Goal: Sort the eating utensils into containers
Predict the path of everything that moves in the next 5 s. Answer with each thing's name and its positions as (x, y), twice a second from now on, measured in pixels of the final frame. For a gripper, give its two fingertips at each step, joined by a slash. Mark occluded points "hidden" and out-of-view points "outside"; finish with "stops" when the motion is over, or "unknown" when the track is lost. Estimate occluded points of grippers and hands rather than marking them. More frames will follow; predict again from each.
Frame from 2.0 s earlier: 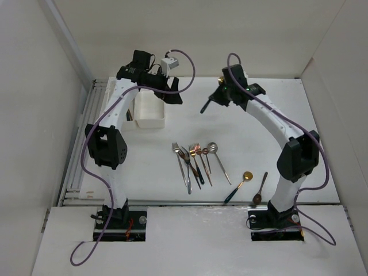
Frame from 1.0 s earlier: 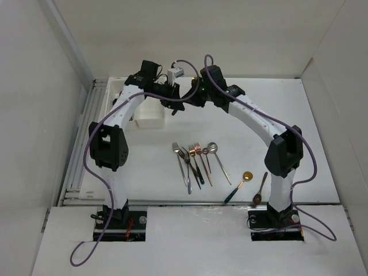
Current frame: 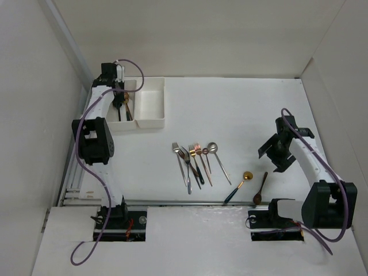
brown wooden spoon: (260, 189) (260, 189) (260, 189) (260, 189) (260, 189) (260, 188) (256, 185) (250, 173) (240, 143) (222, 125) (199, 117)
gold spoon with dark green handle: (239, 187) (239, 187) (239, 187) (239, 187) (239, 187) (239, 187) (236, 185) (216, 170) stops
robot's left gripper: (119, 101)/(121, 102) (119, 108)/(131, 109) (117, 105)/(129, 105) (116, 104)/(128, 104) (116, 103)/(128, 103) (115, 99)/(127, 99) (115, 101)/(128, 101) (115, 100)/(127, 99) (120, 98)/(133, 100) (162, 95)/(172, 102) (191, 99)/(198, 108)
robot's right gripper: (261, 158)/(273, 170) (261, 161)/(274, 174) (254, 170)/(267, 182) (262, 162)/(269, 168) (262, 163)/(274, 176) (257, 174)/(266, 186) (255, 172)/(259, 178) (256, 167)/(257, 168) (245, 134)/(246, 135) (231, 116)/(232, 116) (198, 102)/(199, 103)

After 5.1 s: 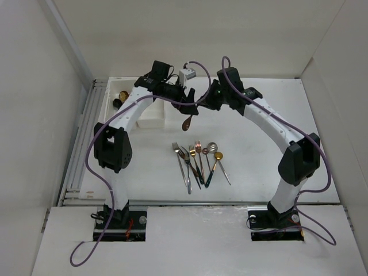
brown wooden spoon: (192, 116) (186, 112) (126, 97) (127, 112) stops
gold spoon with dark green handle: (214, 169) (214, 169) (214, 169) (214, 169) (214, 169) (214, 169) (206, 137) (188, 91) (175, 91) (167, 91) (122, 96)
robot's left gripper: (190, 104)/(199, 113) (193, 112)/(194, 112) (126, 93)/(127, 93) (118, 105)/(131, 105) (110, 92)/(125, 92) (110, 90)/(126, 91) (123, 92)/(139, 94) (163, 101)/(172, 107) (176, 108)/(182, 113) (170, 108)/(171, 109) (121, 106)/(123, 105)
robot's right gripper: (197, 103)/(198, 103) (192, 99)/(197, 103) (207, 131)/(220, 135) (208, 158)/(221, 160) (207, 169)/(218, 170) (212, 175)/(212, 175) (209, 145)/(210, 145) (179, 97)/(180, 98) (171, 98)/(172, 98) (168, 96)/(179, 101) (198, 129)/(212, 131)

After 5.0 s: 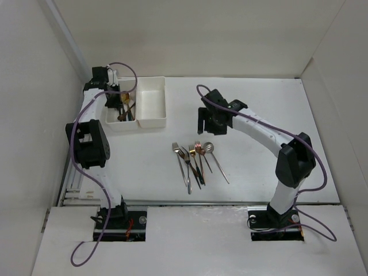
gold spoon with dark green handle: (117, 96) (129, 107) stops
silver spoon: (217, 162) (217, 162) (217, 162) (216, 163) (210, 153) (190, 105) (170, 102) (163, 99) (145, 102) (132, 106) (132, 106)
robot's left gripper: (120, 106)/(123, 106) (117, 113)/(130, 112) (110, 97)/(125, 96) (109, 97)/(125, 97) (113, 98)/(130, 99) (155, 103)/(166, 110) (169, 109)/(178, 117) (169, 112)/(170, 113) (124, 101)/(126, 101) (116, 108)/(128, 107) (112, 93)/(128, 93)
robot's right gripper: (200, 133)/(214, 134) (214, 160)/(224, 159) (206, 156)/(211, 156) (211, 161)/(216, 160) (215, 158)/(215, 158) (191, 95)/(191, 95) (171, 98)/(171, 98) (166, 98)/(172, 101) (179, 109)/(191, 112) (193, 134)/(205, 135) (197, 136)/(210, 135)

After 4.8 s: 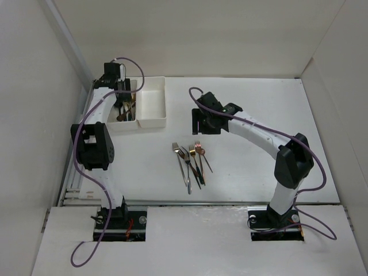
small copper spoon: (206, 160) (206, 160) (206, 160) (207, 160) (208, 160) (208, 160) (208, 160) (208, 160) (209, 158) (207, 139) (175, 94)
robot's left gripper: (111, 100)/(126, 100) (107, 96)/(125, 98) (92, 101)/(109, 99) (90, 103)/(108, 101) (58, 96)/(78, 91) (62, 101)/(82, 96) (65, 103)/(84, 99) (67, 104)/(86, 99) (69, 105)/(88, 100) stops
robot's right gripper: (194, 133)/(208, 133) (207, 143)/(214, 143) (208, 146)/(215, 145) (204, 158)/(211, 157) (206, 157)/(208, 157) (206, 155)/(206, 155) (207, 155)/(207, 155) (208, 155)/(208, 155) (209, 155)/(209, 155) (207, 135)/(207, 135) (171, 79)/(171, 79)

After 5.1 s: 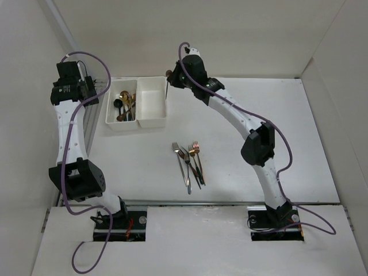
small copper spoon: (167, 84) (146, 87) (148, 88) (145, 89) (109, 97) (116, 109) (119, 110) stops
copper fork: (200, 162) (200, 162) (200, 162) (200, 162) (200, 162) (200, 162) (200, 162) (203, 162) (194, 124) (165, 92) (153, 95)
robot's left gripper: (72, 106)/(91, 102) (125, 100)/(140, 103) (142, 94)/(153, 97) (148, 98)/(149, 98) (111, 105)/(113, 104) (112, 113)/(117, 113) (97, 104)/(117, 102) (75, 93)/(98, 86) (76, 97)/(98, 90) (77, 100)/(99, 93) (78, 101)/(100, 95)
robot's right gripper: (167, 79)/(167, 79) (147, 82)/(147, 82) (147, 83)/(147, 83) (146, 84)/(147, 84) (179, 108)/(186, 109) (203, 150)/(209, 150) (196, 158)/(203, 157) (201, 161)/(204, 160) (202, 137)/(202, 137) (158, 62)/(158, 62) (147, 99)/(147, 99)

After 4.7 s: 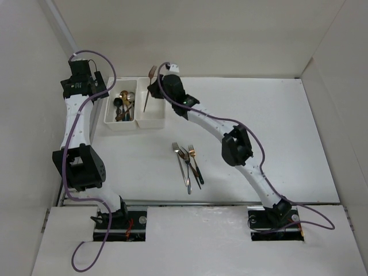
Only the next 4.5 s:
copper fork: (149, 89) (156, 100) (159, 105) stops
gold fork with dark green handle: (197, 164) (197, 164) (197, 164) (197, 164) (197, 164) (188, 141) (174, 100) (161, 85) (153, 102) (152, 105)
robot's left gripper: (78, 102)/(100, 95) (79, 101)/(101, 95) (79, 101)/(102, 94) (82, 101)/(104, 94) (82, 101)/(104, 94) (81, 101)/(104, 94) (82, 101)/(105, 95) (88, 104)/(110, 98) stops
robot's right gripper: (149, 87)/(149, 87) (143, 104)/(153, 103) (164, 84)/(169, 83) (199, 164)/(202, 163) (197, 172)/(201, 171) (199, 170)/(199, 170) (196, 127)/(196, 127) (153, 89)/(154, 89) (149, 93)/(160, 92) (176, 149)/(181, 147)

